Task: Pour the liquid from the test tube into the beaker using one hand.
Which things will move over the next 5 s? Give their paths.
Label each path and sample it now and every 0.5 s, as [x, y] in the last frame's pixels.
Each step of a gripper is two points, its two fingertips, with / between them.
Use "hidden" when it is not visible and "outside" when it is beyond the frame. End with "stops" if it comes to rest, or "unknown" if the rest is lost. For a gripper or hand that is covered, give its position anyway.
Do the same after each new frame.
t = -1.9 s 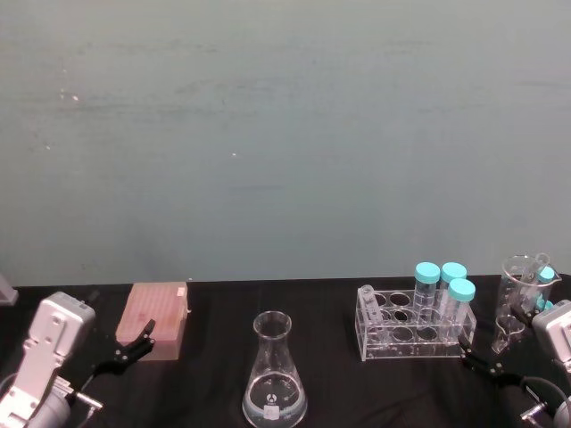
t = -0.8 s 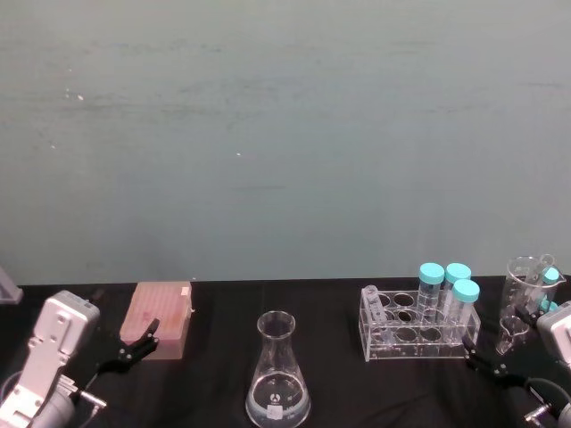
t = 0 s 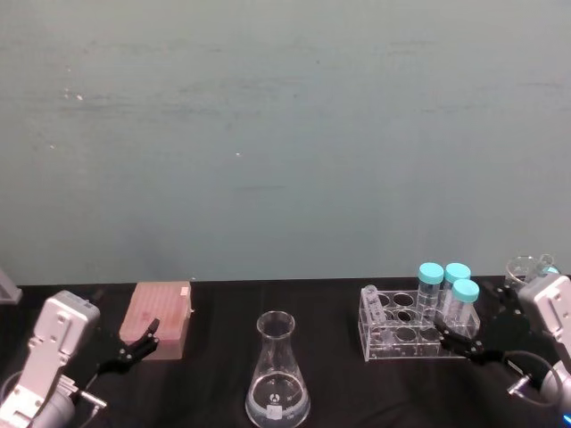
right gripper: [437, 323]/[485, 284] [413, 311]/[455, 273] [391, 303]/[428, 265] [377, 309]/[410, 270] [366, 313]/[397, 272] [360, 317]/[390, 275] [357, 320]/[388, 279] [355, 323]/[385, 283] [353, 323]/[383, 284] [356, 319]/[381, 287] [362, 312]/[376, 296]

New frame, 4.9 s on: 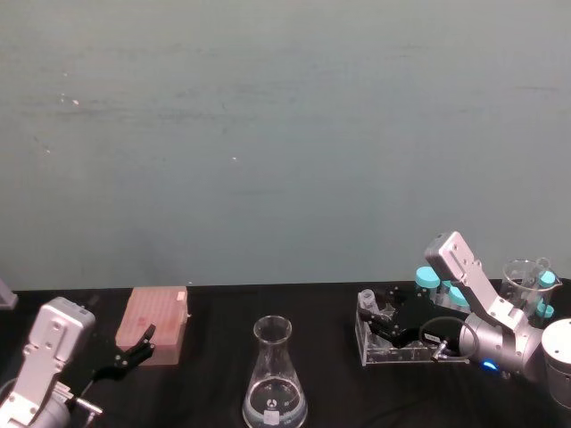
clear uncapped test tube: [376, 319] [375, 318] [375, 317] [376, 309] [376, 293] [373, 280] [369, 272] [359, 267] [348, 264] [334, 269] [321, 278]
right gripper: [361, 312]/[376, 296] [364, 310]/[376, 297] [366, 308]/[376, 299] [367, 299]/[378, 289] [367, 282]/[378, 272] [363, 270]/[374, 259] [358, 263]/[369, 250] [344, 262]/[354, 247] [327, 262]/[336, 246] [312, 271]/[318, 253] [302, 283]/[305, 265]

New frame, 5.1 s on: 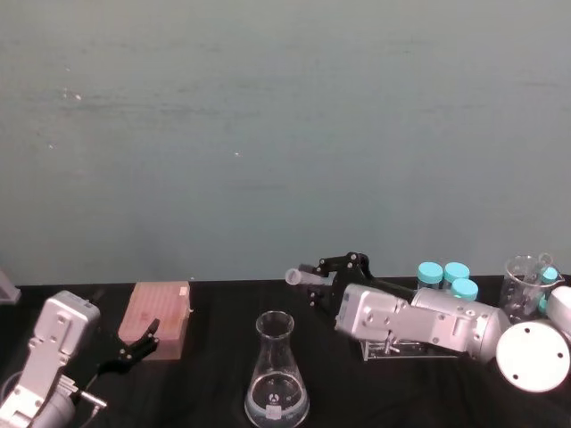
clear uncapped test tube: [319, 280] [315, 281] [312, 281] [309, 282] [308, 284] [307, 284] [306, 282] [305, 281] [304, 278] [302, 275] [304, 271]
right gripper: [300, 285]/[302, 267] [299, 289]/[300, 272] [298, 293]/[298, 276] [298, 297]/[296, 280] [297, 301]/[294, 286] [297, 302]/[293, 288] [295, 301]/[291, 286] [294, 300]/[290, 286] [294, 298]/[289, 284] [293, 296]/[288, 283] [295, 293]/[290, 281]

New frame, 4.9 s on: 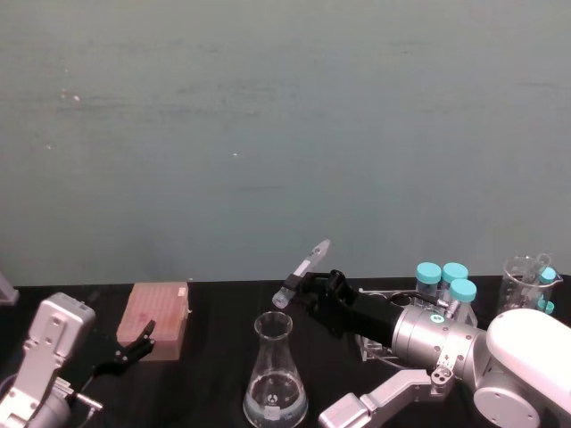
clear uncapped test tube: [302, 272] [310, 269] [342, 263] [363, 264] [370, 280] [378, 296] [378, 304] [380, 304] [381, 317] stops
right gripper: [294, 294]/[288, 282] [301, 288]/[296, 276] [332, 265]/[338, 252] [354, 254]/[365, 242] [362, 269]/[373, 259] [369, 286]/[381, 275] [369, 294]/[380, 284] [370, 293]/[382, 284] [364, 298]/[380, 278] [360, 301]/[385, 270] [358, 303]/[388, 266]

